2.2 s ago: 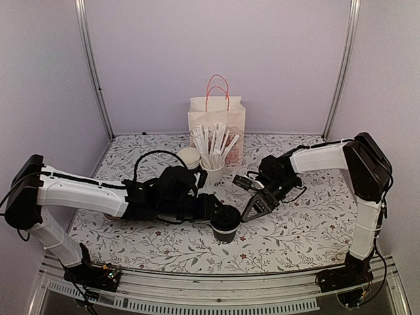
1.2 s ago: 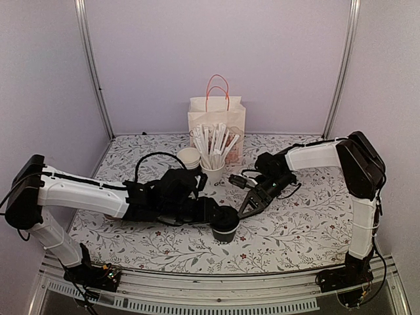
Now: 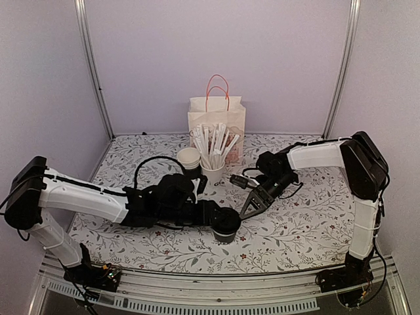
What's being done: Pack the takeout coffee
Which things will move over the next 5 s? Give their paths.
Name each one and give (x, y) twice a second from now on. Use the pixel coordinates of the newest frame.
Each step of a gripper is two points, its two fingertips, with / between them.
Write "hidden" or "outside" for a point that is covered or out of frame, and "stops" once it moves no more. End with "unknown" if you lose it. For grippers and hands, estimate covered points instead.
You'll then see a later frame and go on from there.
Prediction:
black lidded coffee cup: (226, 225) (224, 223) (224, 223) (225, 223) (225, 223) (226, 223) (228, 223) (235, 223) (238, 223) (238, 223) (233, 226)
robot's left gripper: (213, 217)/(226, 215) (208, 213)/(225, 212) (198, 213)/(218, 213) (194, 225)/(213, 224) (202, 222)/(219, 219) (210, 224)/(224, 221) (213, 227)/(224, 224) (220, 227)/(230, 225) (223, 227)/(235, 225) (220, 222)/(234, 222) (208, 212)/(224, 212)
robot's right gripper: (241, 218)/(240, 219) (241, 214)/(240, 214) (243, 217)/(243, 216) (240, 200)/(240, 197) (235, 202)/(235, 201) (232, 208)/(232, 207) (233, 211)/(232, 211) (238, 211)/(237, 211) (242, 211)/(241, 211) (245, 215)/(243, 212) (249, 223)/(246, 221)

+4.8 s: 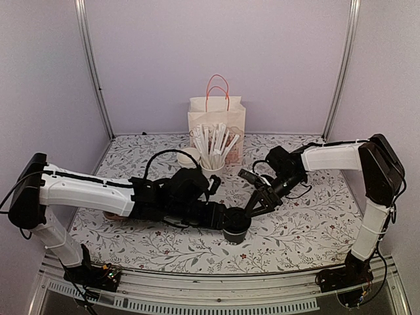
robot's left gripper: (216, 219)/(232, 220) (207, 210)/(223, 211) (216, 217)/(233, 220) (214, 210)/(234, 212) (201, 230)/(213, 228) (207, 222)/(218, 218) (208, 221)/(218, 218) (210, 223)/(220, 220) (211, 225)/(221, 221) (216, 226)/(224, 223) (221, 222)/(227, 220)
robot's right gripper: (247, 217)/(245, 215) (250, 221)/(248, 220) (251, 221)/(249, 220) (255, 220)/(253, 219) (255, 217)/(254, 217) (253, 216)/(252, 216) (252, 216)/(251, 216) (250, 221)/(249, 221) (249, 224)/(248, 224) (251, 228)/(251, 229) (251, 229)/(252, 231)

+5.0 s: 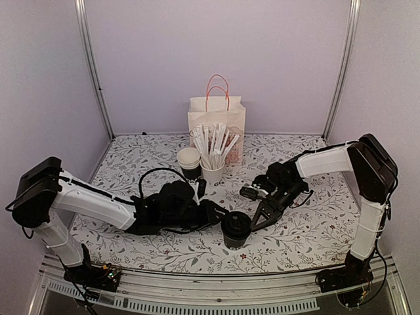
black lidded coffee cup: (236, 230) (237, 231) (240, 233) (242, 235) (243, 235) (240, 234) (240, 233) stops
robot's left gripper: (222, 222)/(227, 220) (223, 223)/(227, 221) (221, 233)/(224, 232) (226, 243)/(232, 241) (220, 238)/(230, 238) (207, 240)/(218, 241) (218, 237)/(236, 241) (218, 230)/(236, 232) (210, 224)/(227, 225) (207, 227)/(222, 226) (217, 230)/(226, 227)
robot's right gripper: (251, 229)/(252, 231) (253, 226)/(254, 227) (250, 222)/(251, 223) (246, 219)/(247, 220) (248, 217)/(248, 216) (252, 210)/(252, 209) (253, 210)/(252, 207) (255, 220)/(252, 217) (261, 225)/(258, 222) (266, 225)/(264, 222) (259, 218)/(259, 216)

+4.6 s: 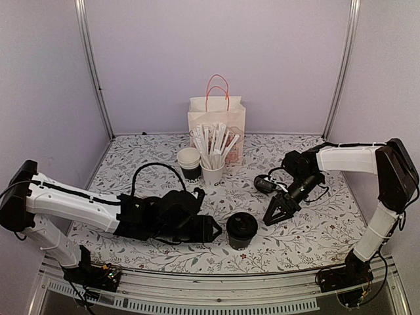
black lidded coffee cup: (241, 230) (241, 230) (243, 230) (248, 231) (247, 232) (242, 240) (225, 252) (213, 268) (211, 280) stops
robot's left gripper: (207, 231)/(221, 229) (218, 229)/(227, 227) (222, 230)/(230, 228) (228, 231)/(233, 230) (232, 225)/(234, 224) (230, 218)/(232, 218) (229, 218)/(236, 218) (198, 244)/(218, 246) (195, 258)/(216, 263) (190, 222)/(211, 223) (156, 215)/(176, 212)
robot's right gripper: (266, 224)/(265, 221) (259, 217)/(259, 216) (257, 217)/(256, 216) (257, 219)/(257, 219) (259, 228)/(260, 228) (264, 219)/(264, 218) (265, 216)/(265, 214) (268, 216)/(267, 211) (261, 230)/(258, 223) (256, 252)/(249, 239) (229, 288)/(220, 261)

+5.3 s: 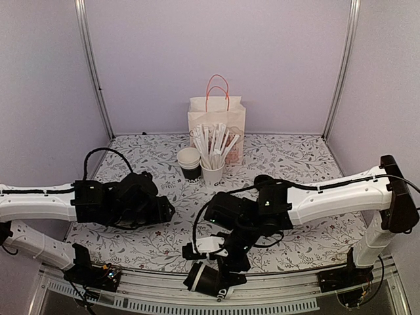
black lidded coffee cup: (210, 281) (213, 271) (216, 261) (221, 252) (234, 244) (235, 240) (234, 239) (234, 239) (232, 238) (230, 238) (222, 253)
robot's left gripper: (155, 214)/(174, 210) (155, 213)/(173, 208) (159, 212)/(176, 208) (177, 205)/(190, 217) (213, 201)/(219, 232) (218, 208)/(222, 242) (219, 213)/(222, 248) (221, 216)/(223, 252) (218, 216)/(219, 262) (219, 217)/(221, 258) (216, 221)/(218, 257)
robot's right gripper: (217, 289)/(212, 260) (214, 297)/(210, 267) (217, 274)/(216, 252) (232, 266)/(221, 247) (248, 259)/(231, 242) (250, 254)/(232, 239) (249, 252)/(230, 237) (249, 253)/(230, 238) (246, 252)/(229, 237) (246, 251)/(228, 237) (248, 249)/(227, 229)

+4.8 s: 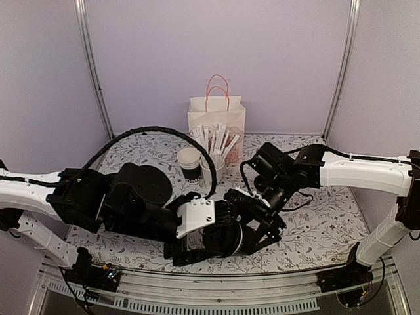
black lidded coffee cup: (229, 238) (211, 275) (201, 301) (195, 297) (182, 287) (177, 284) (185, 283) (219, 258) (220, 255) (218, 253) (217, 249)
robot's left gripper: (218, 219)/(221, 256) (208, 226)/(212, 258) (204, 277)/outside (210, 282)/outside (182, 260)/(198, 290) (174, 268)/(195, 289) (188, 269)/(203, 287) (231, 241)/(243, 266) (210, 207)/(227, 236) (172, 226)/(193, 236) (182, 241)/(198, 250)
robot's right gripper: (246, 252)/(227, 235) (253, 235)/(238, 216) (261, 241)/(249, 218) (260, 243)/(250, 219) (259, 244)/(248, 221) (257, 249)/(246, 226) (258, 247)/(248, 225) (270, 243)/(261, 220) (259, 245)/(252, 222) (237, 268)/(232, 245) (227, 267)/(227, 244)

